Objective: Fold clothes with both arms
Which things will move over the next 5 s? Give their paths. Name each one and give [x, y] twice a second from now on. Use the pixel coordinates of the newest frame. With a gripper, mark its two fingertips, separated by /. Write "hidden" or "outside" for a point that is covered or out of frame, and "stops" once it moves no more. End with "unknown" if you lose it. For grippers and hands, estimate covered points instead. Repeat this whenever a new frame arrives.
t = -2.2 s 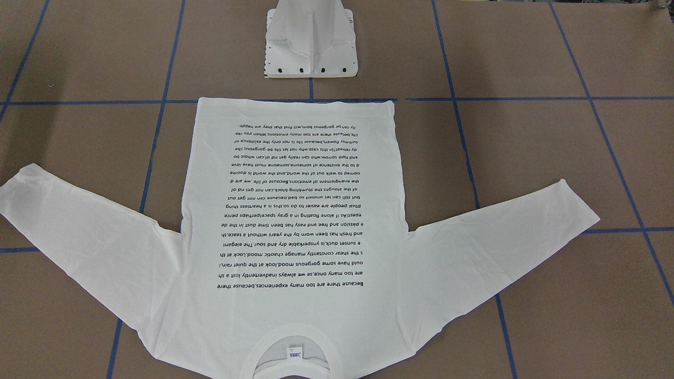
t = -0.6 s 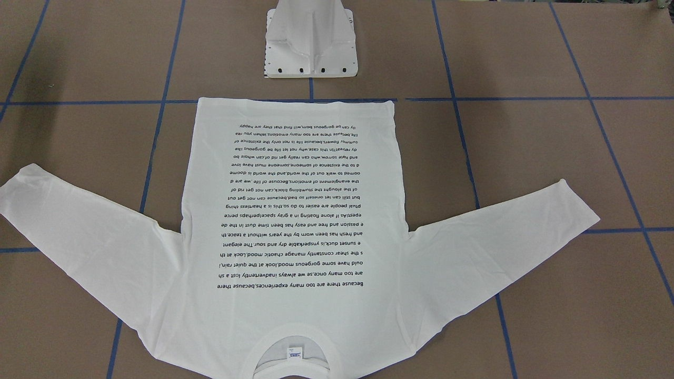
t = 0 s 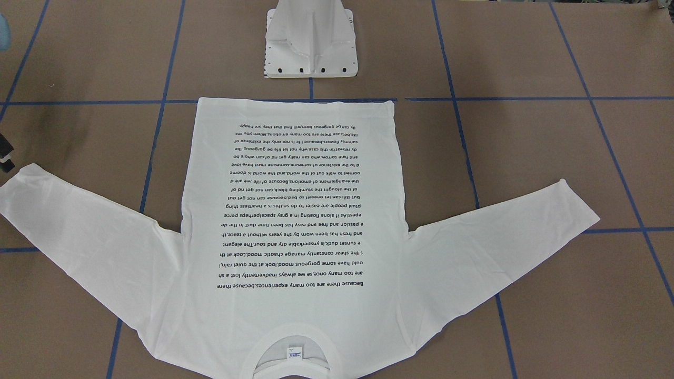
white printed long-sleeve shirt: [296, 243] [296, 243] [296, 243] [296, 243] [296, 243] [297, 243] [300, 245] [306, 246] [319, 246] [322, 246] [325, 246]
robot's right gripper: [9, 171]/outside [27, 185]/outside [33, 181]/[9, 178] [32, 177]/[9, 173] [26, 177]/[23, 176] [30, 176]/[30, 176] [35, 197]/[35, 197] [85, 226]/[85, 226] [240, 218]/[240, 218] [320, 213]/[320, 213] [364, 203]/[364, 203]

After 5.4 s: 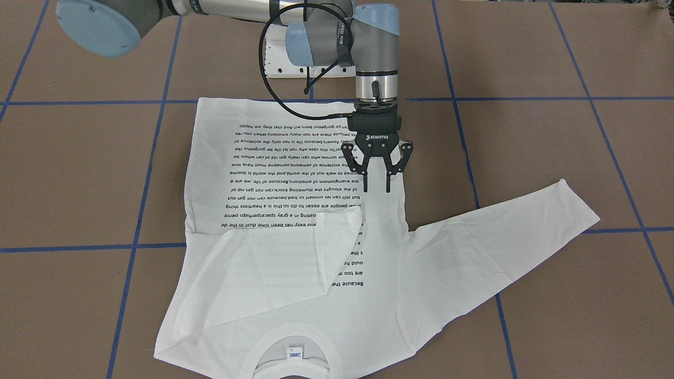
robot's left gripper: outside outside outside/[673, 109] [570, 144]/[527, 115] [439, 154]/[399, 133] [372, 173]/[332, 164] [342, 208]/[307, 208] [340, 219]/[314, 220] [332, 213]/[311, 214] [324, 215]/[321, 215] [326, 218]/[326, 218]
robot's right gripper: [384, 194]/[368, 194] [357, 221]/[315, 213] [252, 240]/[204, 234] [134, 212]/[79, 215] [16, 190]/outside outside stops

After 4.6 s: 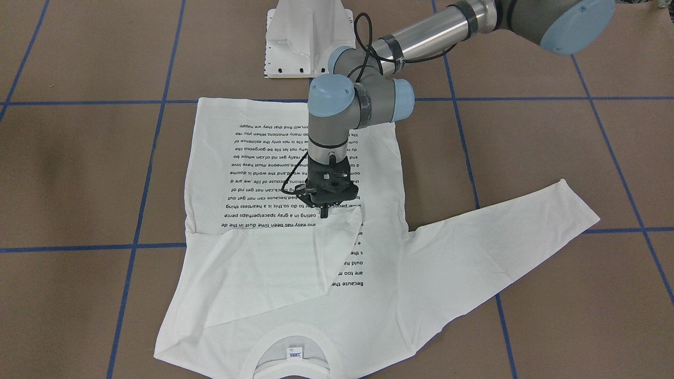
robot's left gripper: [324, 216]/[322, 216] [328, 220]/[328, 220] [368, 238]/[367, 238] [399, 251]/[398, 251] [428, 262]/[417, 261] [496, 264]/[456, 250] [564, 227]/[527, 210] [591, 206]/[554, 193] [604, 197]/[568, 186] [592, 194]/[562, 184] [577, 192]/[550, 182]

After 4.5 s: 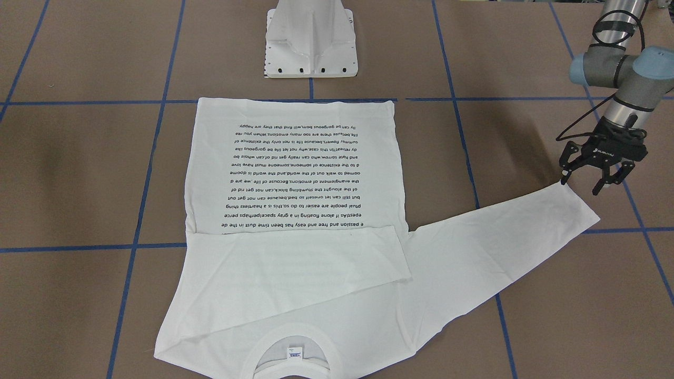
white printed long-sleeve shirt: [327, 246] [327, 246] [327, 246] [327, 246] [319, 246] [310, 246] [303, 246] [298, 245] [295, 244] stops
robot's left gripper: [593, 194]/[563, 184] [578, 192]/[550, 182] [572, 191]/[552, 184] [558, 188]/[558, 188] [532, 193]/[532, 193] [464, 219]/[464, 219] [352, 205]/[351, 204] [277, 196]/[276, 196] [240, 175]/[239, 175] [252, 184]/[225, 174] [314, 214]/[274, 198]
robot's right gripper: outside outside outside outside outside outside outside outside outside outside [75, 201]/[23, 205]

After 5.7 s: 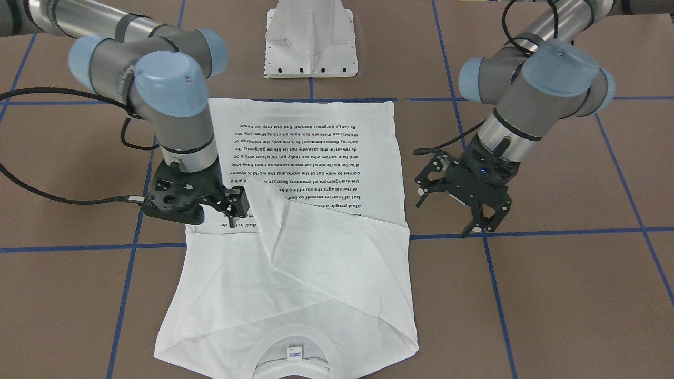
robot's left gripper: [457, 235]/[417, 207] [497, 228]/[456, 199] [499, 225]/[459, 196] [499, 225]/[458, 196] [495, 223]/[454, 195] [491, 222]/[450, 194] [455, 199]/[417, 174] [432, 155]/[397, 140] [416, 123]/[385, 118] [407, 115]/[384, 113] [395, 111]/[381, 110]
robot's right gripper: [231, 225]/[186, 217] [293, 231]/[254, 218] [294, 216]/[259, 202] [278, 209]/[243, 197] [224, 217]/[186, 210] [177, 219]/[133, 216] [179, 180]/[133, 178] [182, 150]/[145, 148] [189, 123]/[156, 119] [187, 117]/[154, 114] [187, 117]/[154, 114]

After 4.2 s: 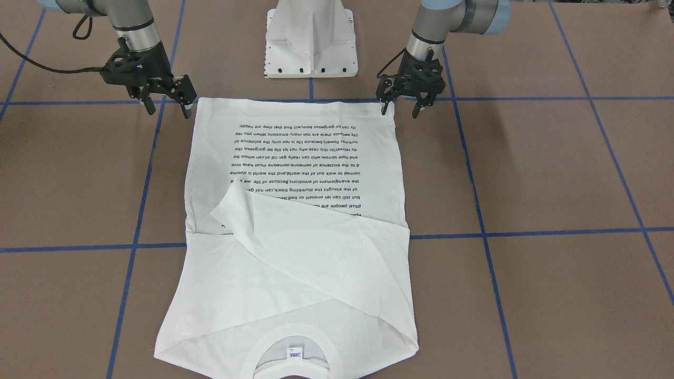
robot's left gripper: [412, 117]/[383, 114] [400, 115]/[384, 113] [394, 109]/[380, 107] [388, 106]/[382, 105] [383, 95]/[383, 95] [376, 84]/[375, 84] stops
robot's right gripper: [188, 119]/[155, 115] [187, 117]/[154, 114] [187, 117]/[154, 113] [188, 116]/[154, 113] [190, 115]/[157, 112] [201, 109]/[171, 106] [206, 106]/[186, 105] [207, 105]/[189, 104] [206, 105]/[190, 104] [205, 105]/[192, 104] [206, 105]/[196, 104]

